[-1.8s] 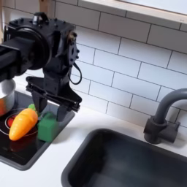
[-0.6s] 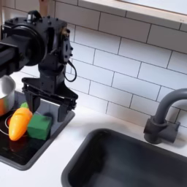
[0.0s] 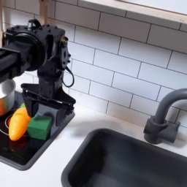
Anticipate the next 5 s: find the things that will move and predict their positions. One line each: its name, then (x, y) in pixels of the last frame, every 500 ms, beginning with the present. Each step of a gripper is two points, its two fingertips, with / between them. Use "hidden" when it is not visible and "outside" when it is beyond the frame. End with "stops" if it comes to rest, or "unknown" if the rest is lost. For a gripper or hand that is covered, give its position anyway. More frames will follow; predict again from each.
green block: (40, 128) (40, 128) (36, 128) (35, 129) (35, 129) (37, 129) (40, 130) (48, 137) (52, 142) (53, 142) (51, 139)
toy carrot: (20, 122) (20, 122) (11, 119) (7, 118) (8, 118) (11, 120) (13, 121) (17, 122) stops
gripper: (39, 112)/(61, 118) (39, 111)/(61, 118) (32, 116)/(53, 124) (25, 122)/(48, 129) (27, 121)/(49, 129) (33, 124)/(55, 131) (37, 125)/(55, 131) (45, 132)/(60, 137) (53, 138)/(68, 144) (52, 138)/(68, 144) (51, 134)/(68, 140)

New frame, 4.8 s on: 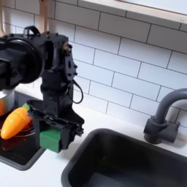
green block: (51, 139) (51, 139) (53, 143) (54, 150) (55, 152) (55, 152) (54, 153) (53, 153) (51, 150) (48, 145) (45, 137)
gripper: (51, 135)/(68, 141) (50, 133)/(67, 139) (54, 139)/(70, 145) (50, 140)/(72, 149) (51, 140)/(73, 150) (53, 140)/(75, 150) (52, 145)/(73, 155) (52, 147)/(67, 154) (49, 145)/(64, 152) (46, 139)/(63, 146) (49, 132)/(65, 142)

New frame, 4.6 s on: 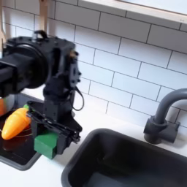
green block: (47, 144) (45, 135) (43, 125) (42, 117) (43, 114) (45, 113) (47, 120) (49, 126) (54, 150) (55, 152) (55, 152)
gripper: (48, 138)/(64, 146) (49, 132)/(65, 142) (47, 121)/(63, 130) (40, 109)/(57, 117) (38, 105)/(56, 112) (44, 103)/(61, 113) (49, 110)/(62, 123) (49, 110)/(61, 125) (47, 110)/(65, 131) (44, 103)/(63, 122) (41, 113)/(64, 126)

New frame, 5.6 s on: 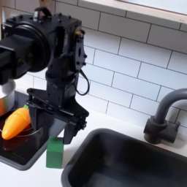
green block: (55, 152) (55, 152) (55, 152) (55, 152) (55, 152) (56, 152) (57, 151) (56, 147) (58, 146) stops
gripper: (46, 125)/(71, 135) (45, 137)/(71, 147) (44, 141)/(70, 150) (43, 144)/(69, 153) (45, 147)/(71, 155) (51, 151)/(67, 156) (52, 149)/(64, 154) (51, 145)/(63, 150) (47, 142)/(69, 152) (46, 134)/(70, 143) (41, 120)/(65, 128)

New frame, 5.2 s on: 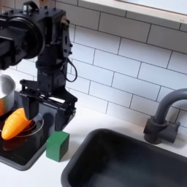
toy carrot: (18, 122) (18, 122) (18, 122) (18, 122) (18, 122) (18, 122) (18, 123) (26, 133) (31, 143) (32, 144) (33, 144)
steel pot: (2, 95) (2, 95) (2, 95) (2, 95) (2, 95) (2, 95) (2, 95) (1, 100) (1, 106) (5, 110) (9, 112)
gripper: (39, 115)/(62, 123) (29, 99)/(52, 108) (18, 95)/(41, 103) (10, 86)/(33, 94) (8, 89)/(30, 96) (6, 92)/(26, 99) (5, 98)/(25, 104) (7, 108)/(14, 111) (13, 114)/(13, 114) (24, 121)/(25, 121) (25, 117)/(34, 120)

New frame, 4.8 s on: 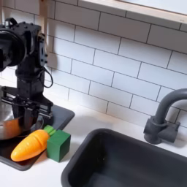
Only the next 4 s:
gripper: (27, 121)/(31, 122) (19, 109)/(41, 115) (25, 97)/(50, 103) (43, 92)/(69, 96) (58, 80)/(84, 83) (67, 56)/(94, 58) (80, 30)/(109, 30) (91, 6)/(122, 3) outside

